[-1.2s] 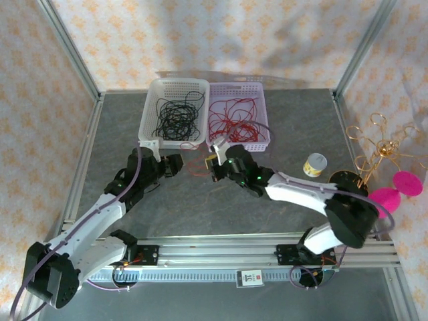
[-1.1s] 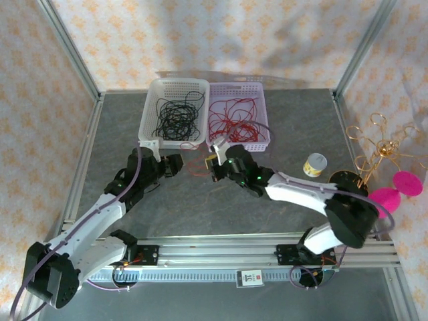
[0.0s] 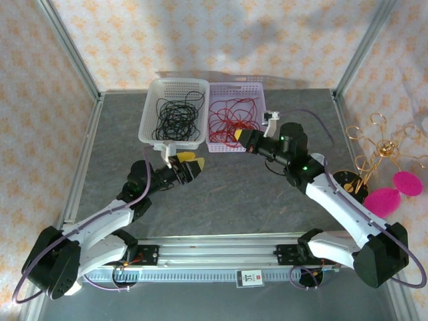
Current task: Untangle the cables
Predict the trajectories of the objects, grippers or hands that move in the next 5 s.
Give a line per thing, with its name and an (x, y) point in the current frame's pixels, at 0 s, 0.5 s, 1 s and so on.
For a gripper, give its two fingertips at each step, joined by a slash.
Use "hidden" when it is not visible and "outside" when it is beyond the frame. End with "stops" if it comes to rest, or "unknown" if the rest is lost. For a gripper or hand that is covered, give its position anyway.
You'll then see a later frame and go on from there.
thin red cable: (229, 130) (227, 131) (226, 132) (223, 136) (217, 142) (212, 148) (210, 144) (208, 140) (218, 130) (232, 120) (242, 113)
robot's left gripper: (194, 154)/(203, 159) (193, 135)/(204, 147) (196, 127)/(213, 145) (204, 122)/(216, 137) (211, 127)/(211, 128) (204, 116)/(204, 117) (204, 116)/(204, 116) (202, 112)/(202, 113) (174, 85)/(174, 85) (175, 83)/(176, 83) (181, 86)/(182, 86)
robot's right gripper: (237, 133)/(237, 133) (236, 130)/(236, 130) (235, 130)/(235, 130) (232, 137)/(232, 137) (235, 131)/(241, 134) (232, 155)/(241, 151) (210, 165)/(216, 148) (202, 158)/(204, 151) (233, 160)/(233, 160) (278, 150)/(279, 150) (291, 133)/(296, 135)

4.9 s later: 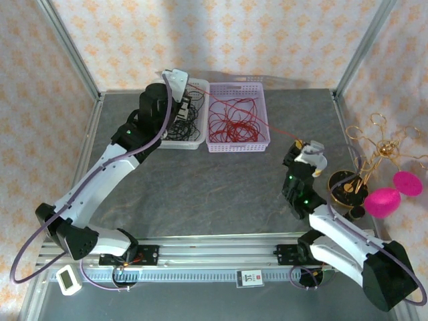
thin red cable: (242, 112) (239, 122) (206, 128) (229, 126) (229, 98) (227, 98) (227, 107) (228, 115) (228, 120) stops
robot's left gripper: (180, 87)/(180, 87) (191, 93)/(192, 93) (194, 90)/(194, 90) (195, 87)/(195, 87) (182, 92)/(200, 100) (167, 132)/(184, 137) (169, 146)/(185, 149) (172, 152)/(187, 155) (174, 155)/(189, 158) (169, 160)/(186, 161) (145, 153)/(168, 150)
robot's right gripper: (301, 142)/(309, 145) (271, 107)/(290, 110) (230, 125)/(242, 113) (215, 105)/(219, 101) (229, 75)/(229, 75) (236, 62)/(236, 62) (233, 91)/(234, 91) (234, 104)/(241, 104) (265, 101)/(274, 101) (294, 156)/(312, 160) (295, 147)/(317, 154)

